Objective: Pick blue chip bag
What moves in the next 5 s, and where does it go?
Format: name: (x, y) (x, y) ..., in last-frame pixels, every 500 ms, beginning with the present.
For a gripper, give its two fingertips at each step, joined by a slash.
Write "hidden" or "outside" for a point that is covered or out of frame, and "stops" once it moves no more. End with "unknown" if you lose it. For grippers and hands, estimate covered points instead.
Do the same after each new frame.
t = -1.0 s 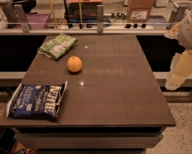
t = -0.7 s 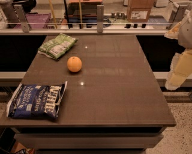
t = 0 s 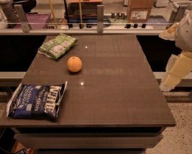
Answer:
robot gripper: (159, 36)/(162, 89) (147, 41)/(149, 94) (135, 46)/(135, 100) (134, 45)/(134, 99) (126, 47)/(126, 102) (116, 51)/(113, 105) (104, 54)/(99, 106) (93, 59)/(86, 109) (83, 65)/(75, 113) (73, 71)/(64, 119) (66, 72)/(56, 121)

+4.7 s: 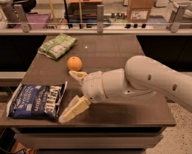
blue chip bag: (37, 101) (37, 101) (37, 101) (36, 102) (35, 101) (34, 99) (31, 97) (29, 97) (28, 97) (30, 94) (32, 86)
robot gripper: (70, 72)/(61, 121) (64, 72)/(54, 121) (59, 72)/(48, 122) (55, 72)/(44, 121) (53, 76)/(43, 117) (48, 83)/(41, 109) (45, 89)/(42, 101) (43, 91)/(42, 96) (43, 91)/(41, 97) (44, 88)/(43, 93) (48, 78)/(46, 83)

